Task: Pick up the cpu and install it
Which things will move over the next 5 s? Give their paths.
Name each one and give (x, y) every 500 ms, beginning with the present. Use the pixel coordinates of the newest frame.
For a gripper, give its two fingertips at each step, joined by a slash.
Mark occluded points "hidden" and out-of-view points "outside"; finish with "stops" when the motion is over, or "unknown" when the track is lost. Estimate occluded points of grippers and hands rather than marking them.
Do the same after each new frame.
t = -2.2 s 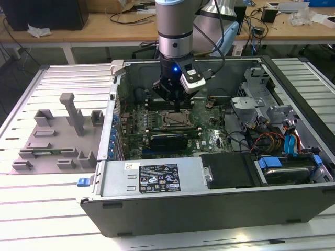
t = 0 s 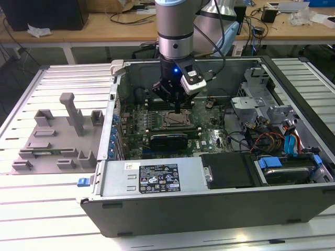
gripper: (178, 112)/(178, 112) (179, 117)/(179, 117) (179, 119)/(179, 119) (178, 120)/(178, 120) (178, 120)/(178, 120) (178, 123)/(178, 123) (177, 123)/(177, 123) (174, 124)/(174, 124) (171, 124)/(171, 124) stops

